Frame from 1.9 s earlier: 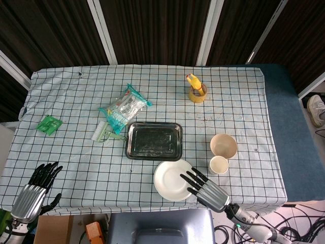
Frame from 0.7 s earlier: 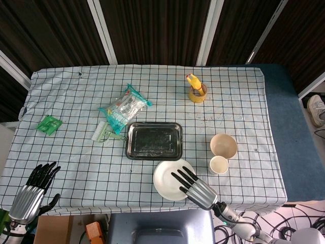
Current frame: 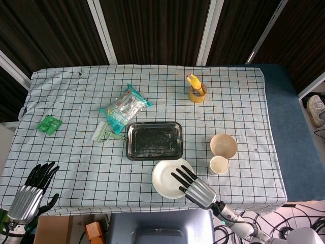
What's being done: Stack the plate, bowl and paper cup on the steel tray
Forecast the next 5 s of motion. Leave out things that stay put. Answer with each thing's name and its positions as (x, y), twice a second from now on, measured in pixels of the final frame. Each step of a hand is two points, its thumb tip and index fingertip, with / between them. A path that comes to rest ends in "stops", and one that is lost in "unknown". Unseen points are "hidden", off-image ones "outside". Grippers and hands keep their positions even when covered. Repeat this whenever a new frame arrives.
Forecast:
white plate: (173, 178) (172, 182) (169, 175) (165, 148) (163, 137) (157, 137) (155, 138) (156, 141) (156, 142) (158, 144) (152, 144)
right robot hand: (183, 191)/(179, 188) (183, 192)/(180, 189) (183, 188)/(180, 184) (175, 160)/(171, 156) (167, 147)/(163, 142) (159, 147)/(154, 144) (156, 150)/(152, 147) (156, 152)/(151, 147) (158, 153)/(148, 141) (161, 154)/(149, 139) (158, 153)/(145, 137)

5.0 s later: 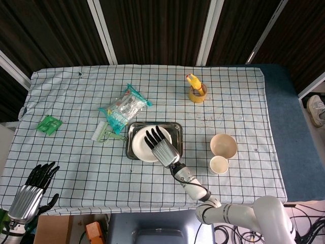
left robot hand: (57, 194)/(59, 167) (58, 195)/(60, 167) (59, 195)/(61, 168) (61, 195)/(64, 168) (59, 195)/(62, 168) (59, 196)/(61, 168) (58, 195)/(60, 168) (59, 196)/(62, 169) (61, 196)/(63, 169) (62, 196)/(65, 170) (63, 196)/(67, 170)
right robot hand: (158, 153)/(145, 137) (166, 154)/(152, 138) (184, 159)/(171, 145) (169, 173)/(157, 169) (158, 171)/(149, 168) (156, 165)/(150, 162) (157, 164)/(151, 160) (179, 171)/(170, 163) (215, 161)/(205, 147) (235, 158)/(226, 143) (240, 159)/(232, 145)

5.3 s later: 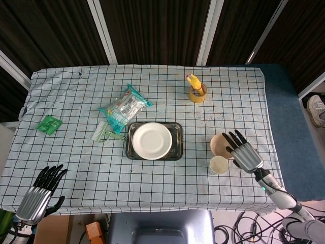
beige bowl: (223, 146) (223, 145) (225, 139) (204, 129) (170, 133) (157, 135) (152, 136) stops
left robot hand: (63, 196)/(67, 170) (63, 196)/(67, 169) (62, 196)/(66, 169) (62, 196)/(66, 169) (62, 196)/(64, 169) (60, 195)/(62, 168) (59, 195)/(61, 167) (60, 195)/(62, 168) (63, 197)/(67, 170) stops
right robot hand: (234, 161)/(226, 147) (230, 158)/(225, 148) (228, 152)/(224, 144) (206, 143)/(203, 134) (173, 146)/(169, 138) (160, 148)/(155, 140) (155, 149)/(149, 140) (161, 155)/(152, 142) (188, 168)/(178, 154) (221, 175)/(213, 162) (227, 175)/(220, 163)

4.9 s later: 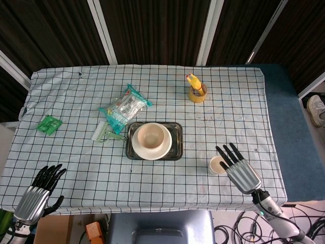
white paper cup: (218, 166) (218, 166) (219, 165) (216, 158) (195, 145) (159, 133) (151, 133) stops
right robot hand: (227, 175)/(220, 162) (225, 175)/(219, 165) (223, 173)/(218, 164) (218, 167)/(213, 158) (198, 154)/(193, 145) (161, 142)/(156, 133) (152, 143)/(146, 133) (152, 144)/(147, 135) (153, 145)/(148, 134) (167, 149)/(161, 134) (229, 164)/(221, 142)

